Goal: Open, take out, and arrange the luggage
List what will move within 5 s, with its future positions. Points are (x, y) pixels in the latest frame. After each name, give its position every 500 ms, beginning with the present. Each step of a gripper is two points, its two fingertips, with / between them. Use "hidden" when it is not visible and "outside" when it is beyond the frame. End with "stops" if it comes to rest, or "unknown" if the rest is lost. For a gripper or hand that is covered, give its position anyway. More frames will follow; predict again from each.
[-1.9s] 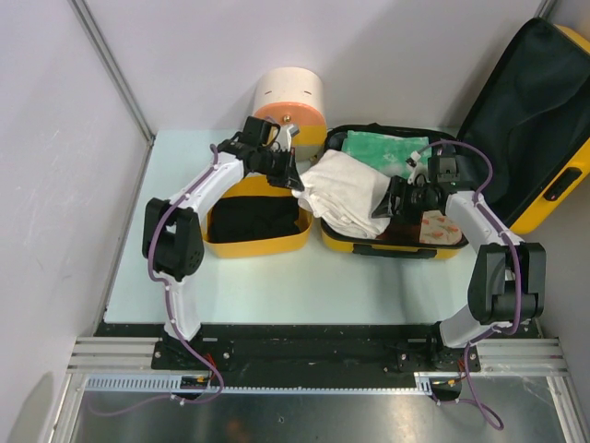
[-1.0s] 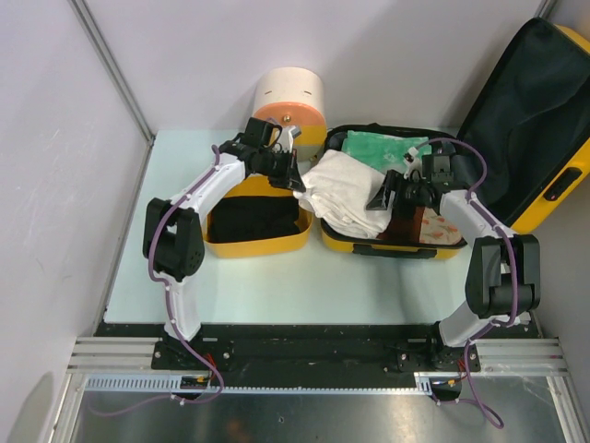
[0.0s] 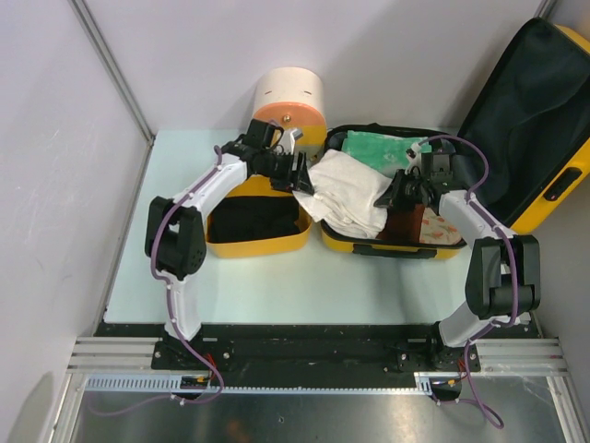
white towel: (346, 193) (349, 193) (349, 193) (337, 194) (303, 198) (272, 202) (258, 207) (254, 211) stops
brown towel: (375, 209) (375, 209) (375, 209) (375, 209) (375, 209) (375, 209) (375, 209) (375, 209) (375, 209) (382, 210) (388, 211)
robot's left gripper: (300, 193)/(315, 193) (309, 199)/(324, 198) (312, 193)/(328, 188) (320, 192)/(320, 192) (275, 201)/(275, 201) (229, 222)/(229, 222) (222, 230)/(226, 226) (213, 184)/(239, 181) (290, 185)/(310, 194) (296, 177)/(316, 185) (308, 181)/(329, 188)
robot's right gripper: (376, 204)/(377, 205) (378, 205)/(378, 205) (381, 207)/(382, 207) (379, 207)/(386, 208) (385, 213)/(399, 216) (389, 214)/(402, 216) (389, 214)/(402, 215) (400, 203)/(416, 204) (417, 212)/(435, 218) (409, 214)/(423, 220) (430, 217)/(430, 217)

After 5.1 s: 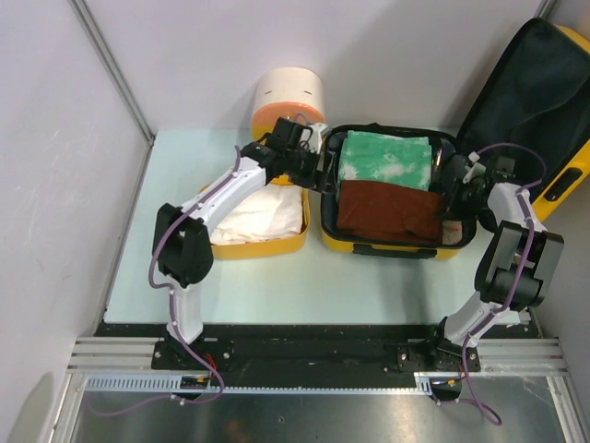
brown towel: (390, 211) (399, 212) (400, 212) (400, 212) (399, 207) (395, 181) (381, 183) (366, 188) (360, 189) (359, 189) (330, 194)
beige floral cloth pouch: (420, 220) (420, 220) (420, 220) (420, 220) (416, 218) (391, 205) (380, 203) (370, 202) stops
green tie-dye cloth: (384, 164) (384, 168) (384, 168) (384, 168) (384, 169) (384, 176) stops
robot's left gripper: (316, 184)/(336, 191) (343, 201)/(363, 205) (345, 207)/(368, 211) (350, 208)/(366, 211) (359, 204)/(359, 204) (357, 173)/(357, 173) (329, 179)/(329, 179) (312, 185)/(322, 187) (316, 186)/(318, 187) (314, 186)/(315, 186) (305, 176)/(305, 176)
robot's right gripper: (438, 216)/(438, 216) (450, 220)/(450, 220) (450, 220)/(450, 220) (449, 219)/(449, 219) (445, 212)/(445, 212) (441, 174)/(441, 174) (413, 174)/(413, 174) (402, 179)/(402, 179) (401, 179)/(401, 179) (395, 178)/(395, 178) (395, 168)/(395, 168)

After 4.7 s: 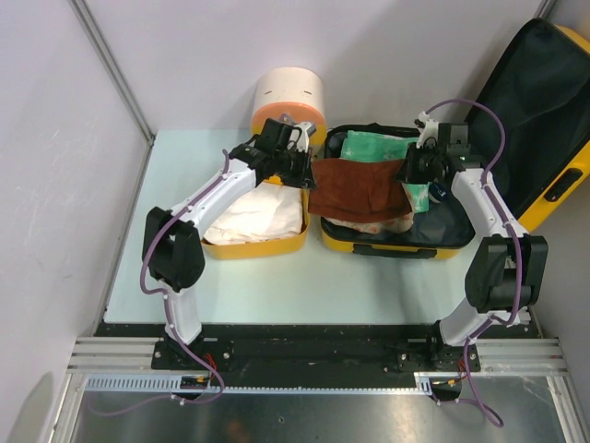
brown towel: (359, 189) (315, 197) (271, 204) (252, 210) (250, 211) (252, 213) (255, 215) stops
beige floral cloth pouch: (367, 202) (367, 201) (368, 200) (368, 199) (368, 199) (368, 199) (368, 199) (369, 198) (369, 198) (359, 190) (315, 184)
robot's left gripper: (315, 186)/(315, 186) (292, 166)/(292, 166) (227, 183)/(227, 183) (203, 219)/(207, 219) (200, 182)/(227, 194) (224, 209)/(244, 213) (241, 164)/(265, 172) (310, 180)/(332, 190) (319, 191)/(337, 199) (329, 192)/(329, 192) (249, 186)/(249, 186)
robot's right gripper: (396, 178)/(396, 178) (390, 162)/(390, 162) (314, 175)/(314, 175) (285, 206)/(289, 204) (281, 191)/(295, 181) (269, 218)/(281, 208) (285, 188)/(300, 177) (397, 183)/(417, 183) (406, 206)/(423, 206) (411, 206)/(411, 206) (346, 180)/(346, 180)

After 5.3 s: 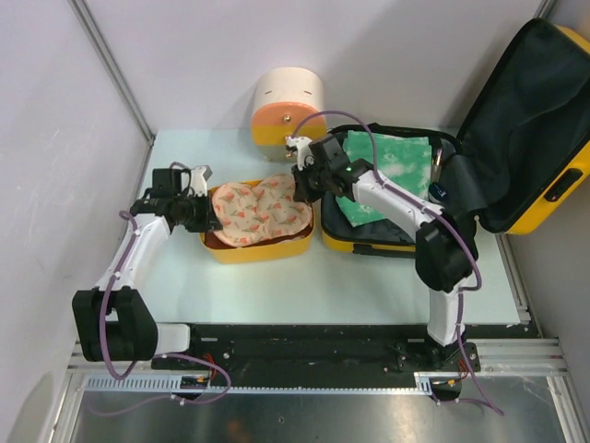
green tie-dye cloth: (383, 176) (383, 176) (383, 176) (383, 176) (383, 176) (384, 175) (384, 174) (388, 172) (390, 173) (385, 177) (341, 175)
robot's left gripper: (221, 227)/(221, 227) (195, 213)/(220, 215) (220, 205)/(238, 208) (223, 210)/(244, 213) (205, 162)/(234, 167) (181, 143)/(215, 142) (222, 138)/(250, 140) (317, 168)/(340, 167) (346, 179)/(367, 174) (365, 181)/(365, 181) (295, 179)/(295, 179)
robot's right gripper: (296, 199)/(296, 199) (285, 200)/(301, 190) (278, 201)/(290, 192) (286, 211)/(298, 203) (340, 192)/(357, 184) (342, 218)/(355, 209) (359, 206)/(359, 206) (380, 190)/(380, 190) (382, 190)/(382, 190) (376, 191)/(387, 186) (382, 185)/(402, 183)

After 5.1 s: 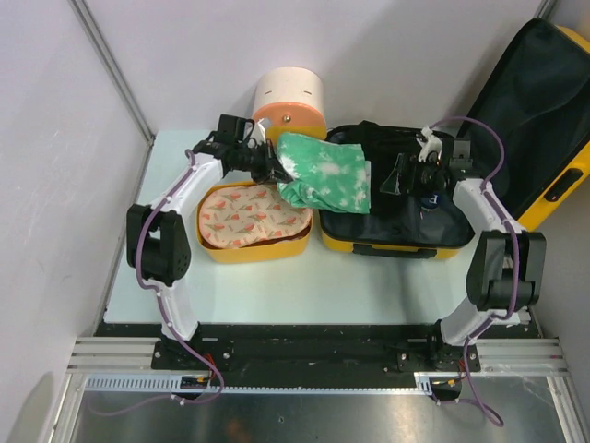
green tie-dye cloth: (324, 174) (317, 174) (311, 173) (307, 171) (284, 186) (253, 207) stops
robot's left gripper: (290, 181)/(290, 181) (282, 183)/(282, 183) (271, 183)/(271, 183) (269, 184)/(269, 184) (241, 181)/(241, 181) (213, 228)/(213, 228) (181, 203)/(208, 205) (172, 142)/(202, 146) (223, 144)/(248, 161) (251, 162)/(271, 179) (247, 163)/(268, 178)
robot's right gripper: (381, 189)/(401, 191) (363, 187)/(379, 194) (344, 191)/(358, 199) (336, 189)/(341, 193) (316, 181)/(317, 181) (284, 217)/(285, 217) (296, 193)/(312, 187) (354, 176)/(374, 163) (398, 166)/(413, 152) (355, 206)/(367, 187) (354, 197)/(357, 191)

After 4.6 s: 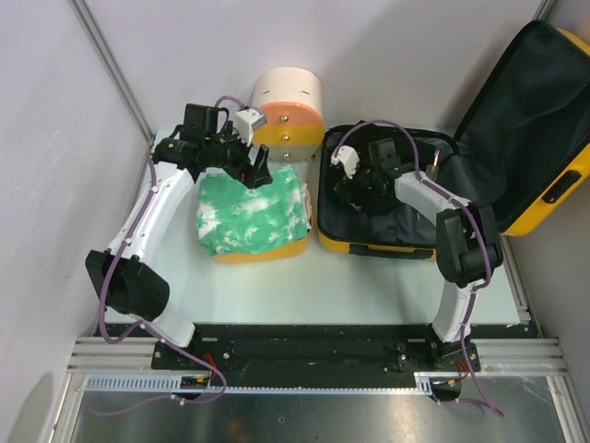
black garment: (372, 168) (372, 170) (371, 179) (370, 186) stops
robot's left gripper: (251, 162)/(272, 179) (247, 164)/(268, 179) (250, 167)/(269, 180) (250, 165)/(270, 178) (251, 165)/(270, 177) (251, 165)/(270, 177) (251, 168)/(270, 180) (251, 168)/(270, 180) (251, 171)/(270, 183) (279, 167)/(298, 183) (305, 177)/(328, 187)
robot's right gripper: (345, 203)/(357, 183) (359, 197)/(359, 197) (367, 221)/(367, 220) (387, 186)/(400, 173) (387, 195)/(400, 185) (365, 160)/(383, 143) (363, 181)/(368, 175) (374, 165)/(374, 165) (374, 210)/(383, 205) (361, 178)/(377, 172) (366, 192)/(366, 192)

